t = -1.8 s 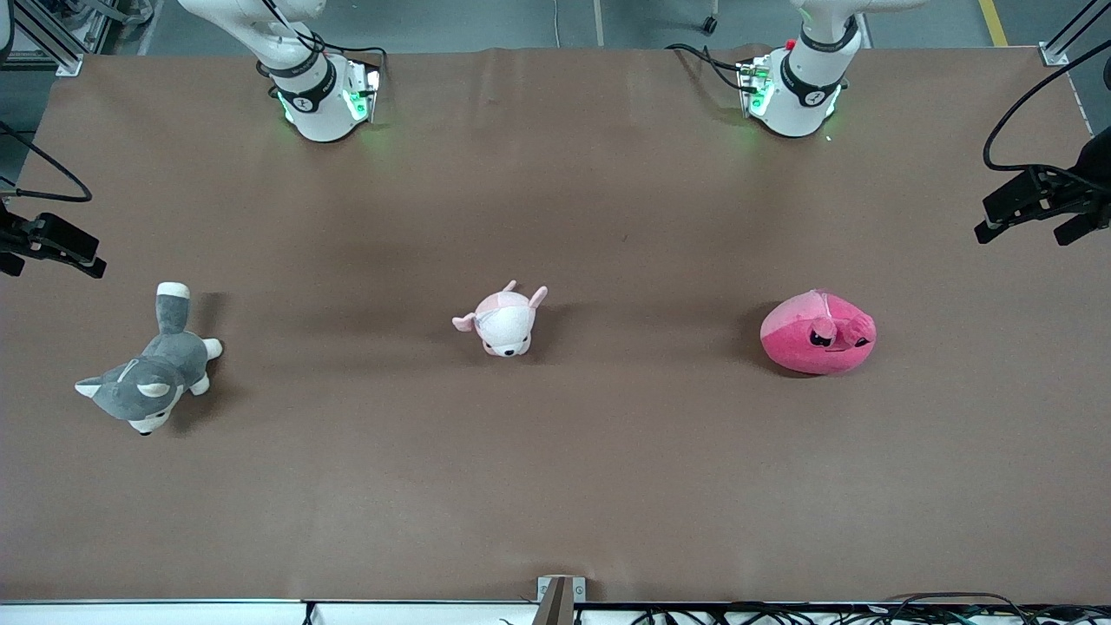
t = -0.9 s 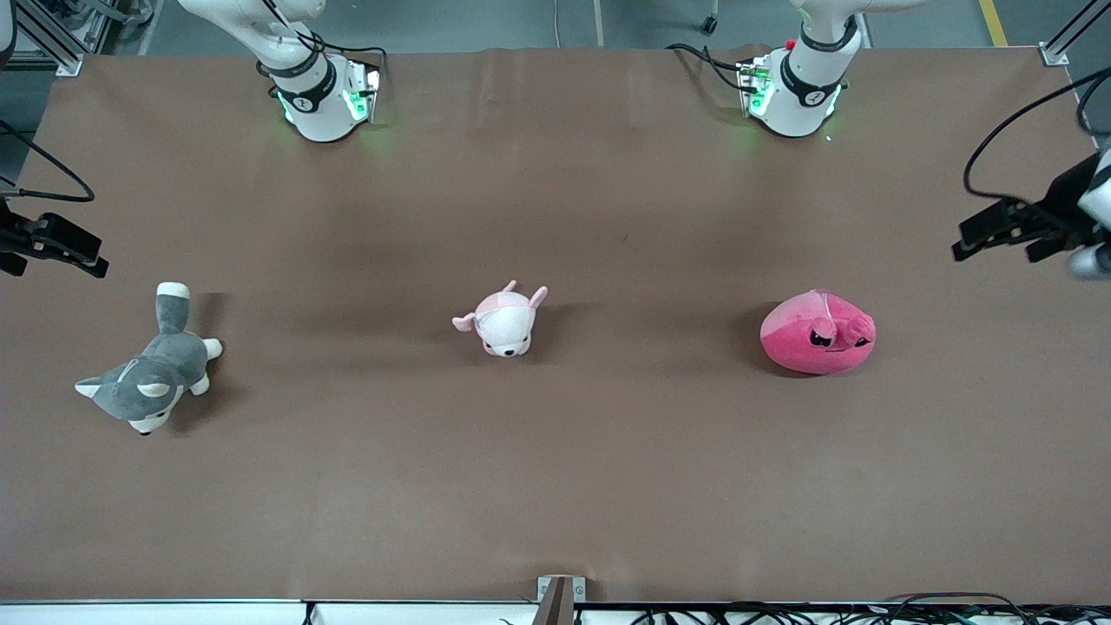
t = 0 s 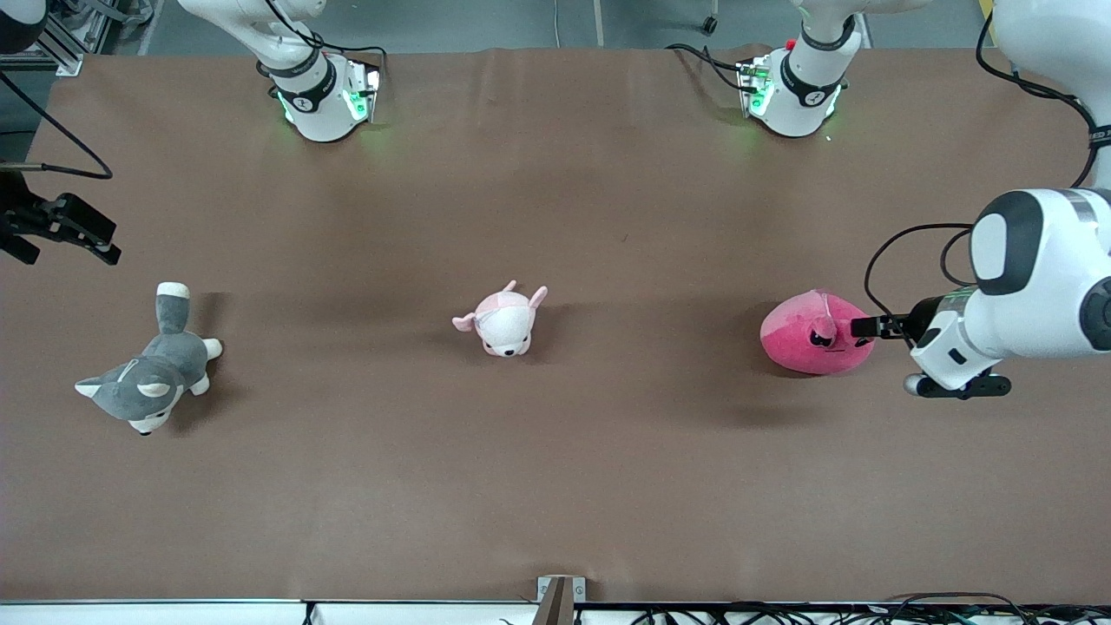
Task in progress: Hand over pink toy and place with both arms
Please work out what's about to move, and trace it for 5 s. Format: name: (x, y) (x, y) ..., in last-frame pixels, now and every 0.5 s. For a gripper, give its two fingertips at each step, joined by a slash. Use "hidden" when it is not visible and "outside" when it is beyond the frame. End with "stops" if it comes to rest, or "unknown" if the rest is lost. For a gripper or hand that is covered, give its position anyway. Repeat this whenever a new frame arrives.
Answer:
bright pink round plush toy: (818, 333) (818, 333) (818, 334) (791, 322) (676, 293) (522, 263) (446, 249) (446, 257) (451, 257) (447, 259) (407, 271)
robot's left gripper: (856, 330)/(909, 328) (843, 326)/(890, 323) (856, 329)/(866, 328) (843, 327)/(849, 326) (733, 259)/(739, 258) (518, 216)/(524, 216) (439, 216)/(445, 215) stops
robot's right gripper: (37, 258)/(113, 259) (37, 246)/(113, 246) (33, 244)/(110, 245) (33, 238)/(110, 239) (59, 228)/(134, 226) (218, 215)/(248, 206) (326, 218)/(347, 205) (379, 224)/(402, 210) (379, 237)/(401, 224) (399, 250)/(415, 241) (391, 252)/(396, 250)

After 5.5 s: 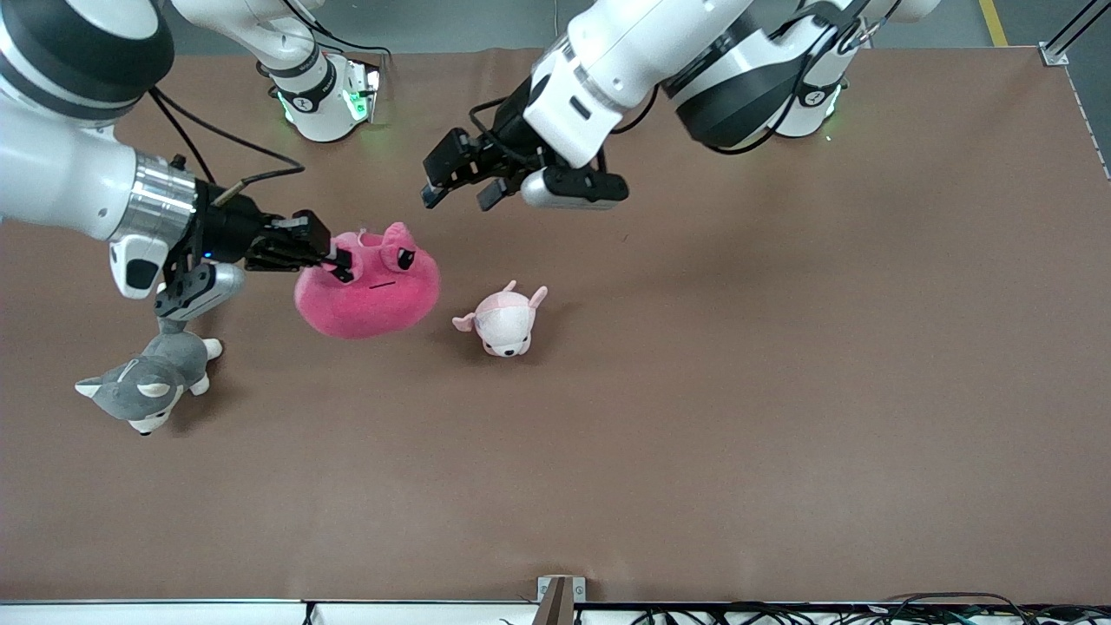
bright pink round plush toy: (366, 283) (305, 340) (335, 347) (330, 351) (325, 355) stops
robot's left gripper: (428, 201)/(478, 204) (616, 207)/(676, 209) (877, 205)/(941, 205) (962, 219)/(1030, 223) (982, 230)/(1053, 231) stops
robot's right gripper: (345, 265)/(350, 262) (299, 326)/(303, 324) (294, 344)/(297, 344) (290, 351)/(294, 351) (290, 352)/(293, 352) (247, 353)/(266, 349) (114, 312)/(160, 303) (65, 280)/(130, 275) (17, 280)/(92, 283) (5, 272)/(79, 277) (24, 248)/(97, 250)

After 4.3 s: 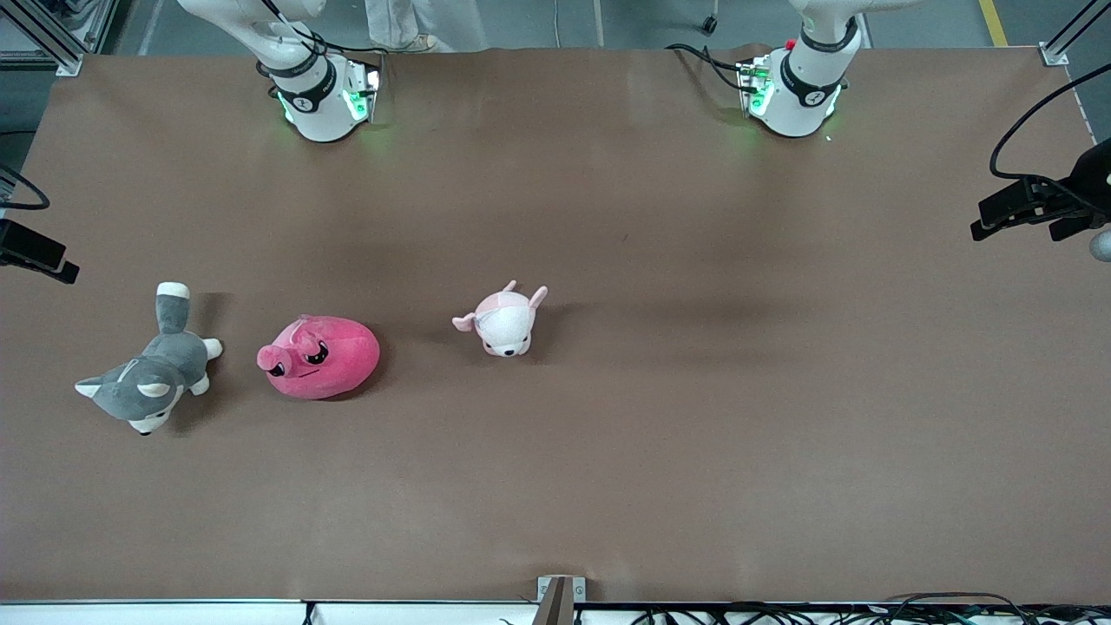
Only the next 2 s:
robot's right gripper: outside/(73, 276) (21, 266)/(94, 269) (24, 244)/(98, 246) stops

